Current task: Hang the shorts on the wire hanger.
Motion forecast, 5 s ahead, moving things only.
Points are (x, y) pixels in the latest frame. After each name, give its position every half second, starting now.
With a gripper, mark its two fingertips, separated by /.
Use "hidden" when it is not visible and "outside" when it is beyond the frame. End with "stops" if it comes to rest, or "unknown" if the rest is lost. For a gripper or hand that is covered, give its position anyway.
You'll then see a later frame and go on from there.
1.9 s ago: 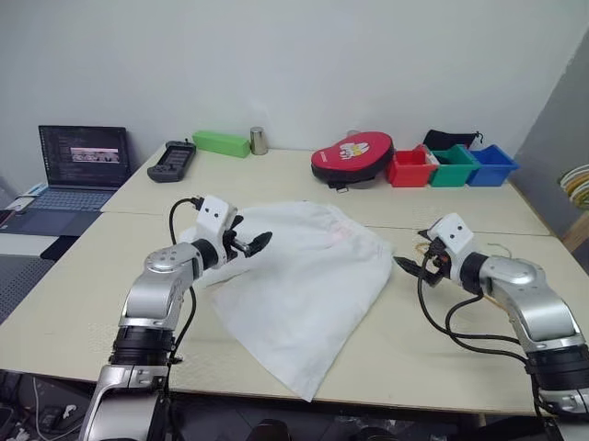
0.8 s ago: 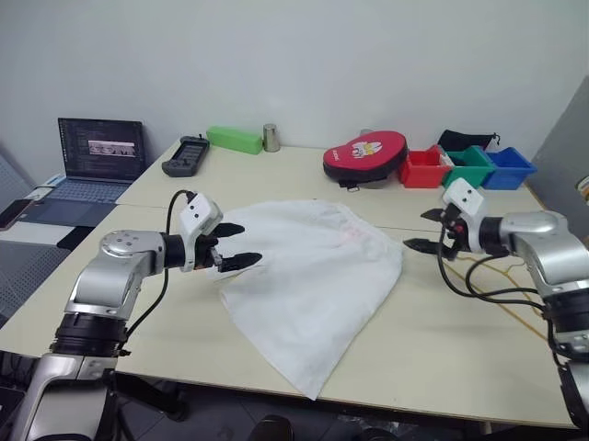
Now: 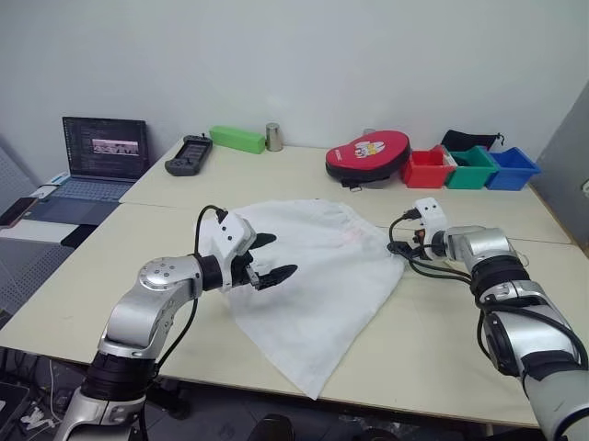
white shorts: (306, 276) (306, 276) (319, 279) (321, 288) (323, 296) (324, 303) (331, 302) (326, 303) (324, 303) (324, 303) (324, 297)
yellow wire hanger: (501, 287) (501, 287) (506, 289) (495, 283) (483, 278) (474, 273) (484, 276) (476, 274) stops
left gripper: (298, 266)/(277, 237) (296, 260)/(275, 230) (301, 255)/(281, 226) (295, 256)/(275, 228) (290, 256)/(270, 230) (277, 252)/(254, 230) (258, 236)/(249, 232) (258, 279)/(244, 268) (259, 295)/(245, 278) (255, 294)/(246, 279) (258, 272)/(253, 267)
right gripper: (387, 246)/(396, 243) (381, 253)/(386, 249) (407, 255)/(410, 252) (417, 273)/(421, 269) (427, 290)/(432, 287) (434, 298)/(450, 286) (420, 287)/(444, 267) (396, 292)/(413, 259) (376, 313)/(390, 274) (365, 326)/(378, 285) (366, 319)/(380, 279)

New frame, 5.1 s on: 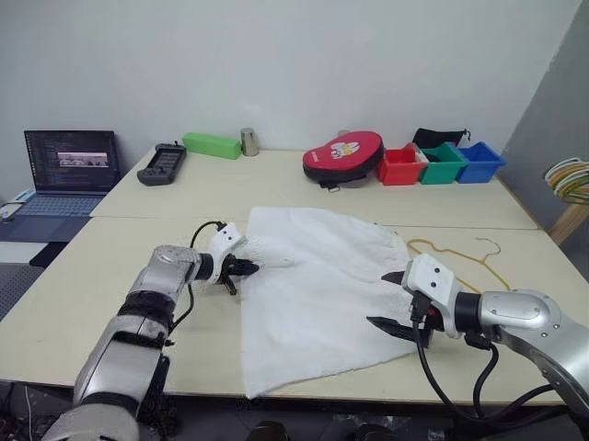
white shorts: (324, 295) (316, 280) (316, 280) (319, 280) (319, 280) (319, 280) (319, 280) (319, 284) (319, 290) (318, 296) (320, 278)
left gripper: (260, 267)/(255, 264) (261, 240)/(258, 236) (246, 271)/(241, 255) (246, 317)/(244, 291) (248, 341)/(248, 313) (252, 355)/(253, 323) (254, 359)/(255, 318) (251, 357)/(252, 321) (247, 352)/(246, 329) (242, 346)/(240, 336) (243, 302)/(242, 295)
right gripper: (366, 318)/(381, 277) (368, 314)/(383, 276) (387, 314)/(398, 275) (404, 324)/(407, 282) (407, 331)/(404, 290) (409, 336)/(403, 294) (408, 339)/(400, 296) (408, 341)/(401, 305) (407, 348)/(402, 324) (406, 354)/(403, 343) (406, 318)/(404, 310)

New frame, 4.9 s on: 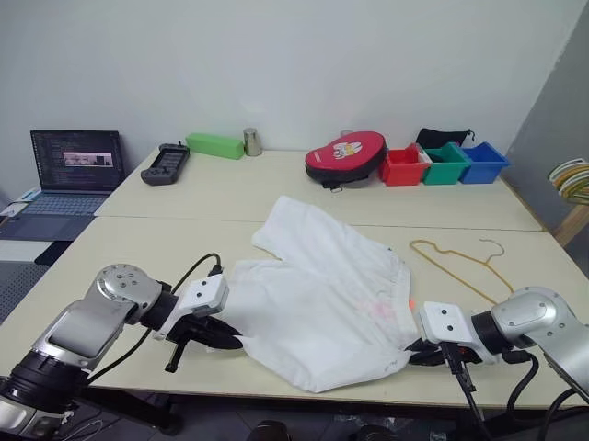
white shorts: (320, 300) (320, 191) (318, 168) (313, 240) (307, 282) (305, 289) (301, 292) stops
yellow wire hanger: (480, 277) (484, 275) (495, 278) (488, 276) (485, 276) (485, 276) (482, 274) (478, 272) (479, 272) (481, 274) (485, 258)
left gripper: (243, 345)/(242, 337) (243, 132)/(241, 128) (231, 171)/(229, 166) (232, 284)/(230, 277) (220, 340)/(219, 333) (213, 355)/(220, 335) (289, 304)/(291, 276) (366, 268)/(357, 238) (384, 270)/(371, 241) (385, 270)/(371, 241) (373, 250)/(360, 223)
right gripper: (408, 359)/(405, 350) (398, 153)/(399, 148) (373, 204)/(375, 199) (376, 288)/(377, 281) (387, 339)/(387, 331) (393, 361)/(389, 338) (417, 312)/(426, 286) (470, 273)/(493, 256) (504, 284)/(523, 276) (514, 298)/(523, 294) (511, 289)/(516, 286)

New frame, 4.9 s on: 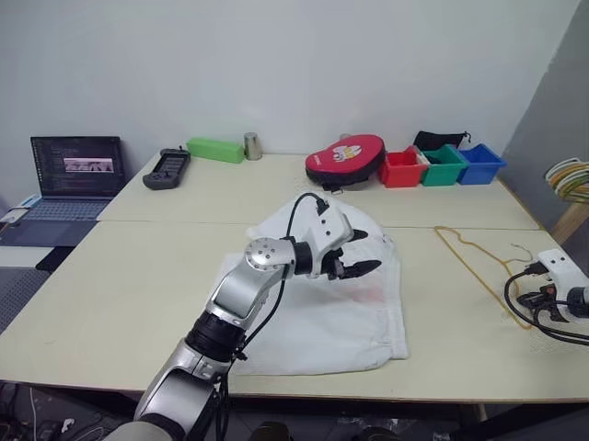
white shorts: (300, 292) (286, 295) (286, 295) (286, 295) (283, 296) (283, 296) (286, 295) (289, 295) (292, 294) stops
yellow wire hanger: (491, 271) (460, 207) (404, 191) (348, 175) (349, 175) (347, 170) (360, 195) (374, 220) (378, 220) (379, 218) (410, 216)
left gripper: (381, 263)/(368, 234) (341, 198)/(327, 180) (325, 211)/(317, 188) (308, 223)/(306, 197) (308, 222)/(306, 213) (309, 213)/(307, 207) (323, 207)/(323, 201) (334, 208)/(335, 202) (331, 208)/(333, 203) (333, 211)/(336, 194) (330, 224)/(330, 184)
right gripper: (516, 300)/(521, 297) (491, 247)/(494, 243) (447, 214)/(450, 209) (403, 180)/(405, 175) (403, 181)/(405, 175) (405, 196)/(409, 179) (411, 222)/(423, 192) (422, 235)/(437, 202) (428, 230)/(434, 217) (431, 229)/(433, 224) (456, 250)/(459, 245)

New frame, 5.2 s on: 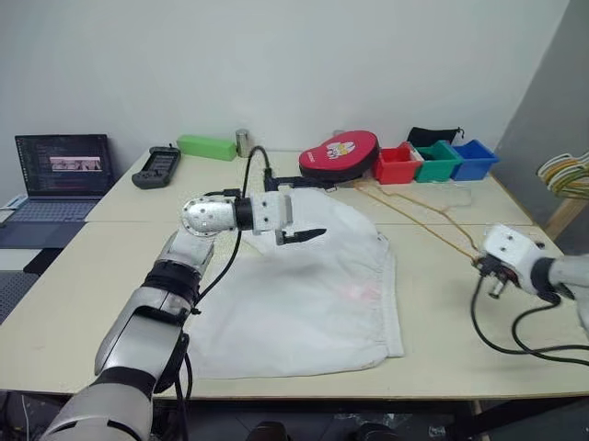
white shorts: (295, 294) (295, 295) (294, 296) (292, 293) (286, 289) (294, 285) (294, 290) (297, 287) (291, 282) (282, 283) (275, 281)
yellow wire hanger: (431, 216) (455, 284) (459, 342) (445, 336) (416, 330) (417, 329) (415, 349) (398, 319) (393, 305) (389, 302) (385, 290)
left gripper: (327, 231)/(324, 182) (326, 264)/(314, 220) (331, 304)/(317, 262) (329, 311)/(316, 269) (327, 310)/(315, 267) (325, 309)/(313, 266) (323, 313)/(311, 268) (323, 313)/(311, 268) (323, 310)/(313, 265) stops
right gripper: (473, 264)/(477, 259) (483, 360)/(486, 357) (479, 427)/(481, 427) (456, 432)/(457, 426) (417, 417)/(419, 412) (413, 409)/(415, 404) (419, 438)/(421, 434) (378, 382)/(380, 378) (370, 367)/(372, 363) (369, 365)/(371, 361) (366, 351)/(368, 347)

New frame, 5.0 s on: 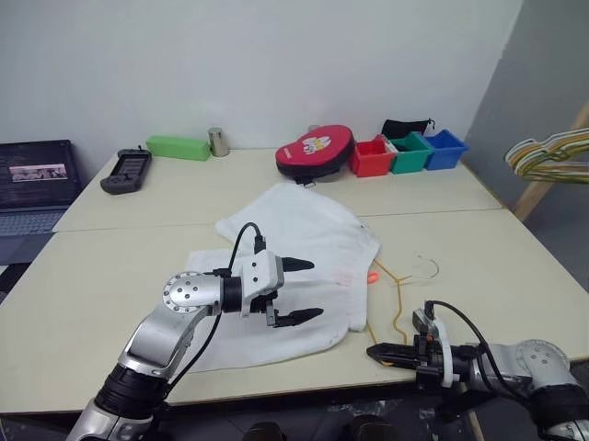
white shorts: (274, 281) (284, 272) (293, 263) (299, 262) (305, 261) (306, 255) (301, 255) (293, 255) (288, 259) stops
yellow wire hanger: (385, 292) (389, 265) (393, 239) (390, 230) (393, 246) (397, 224) (379, 223) (356, 207) (338, 209) (328, 209) (325, 209)
left gripper: (324, 311)/(315, 265) (326, 311)/(317, 264) (328, 311)/(320, 264) (329, 305)/(319, 260) (320, 277)/(310, 236) (322, 280)/(312, 239) (313, 265)/(303, 223) (272, 169)/(265, 126) (280, 206)/(287, 164) (286, 210)/(293, 178) (287, 198)/(290, 189)
right gripper: (366, 353)/(368, 349) (367, 328)/(369, 324) (368, 303)/(370, 299) (367, 293)/(369, 290) (373, 303)/(374, 299) (372, 262)/(374, 259) (362, 281)/(364, 278) (367, 272)/(370, 269) (372, 262)/(376, 258) (371, 255)/(375, 251) (372, 249)/(375, 245)

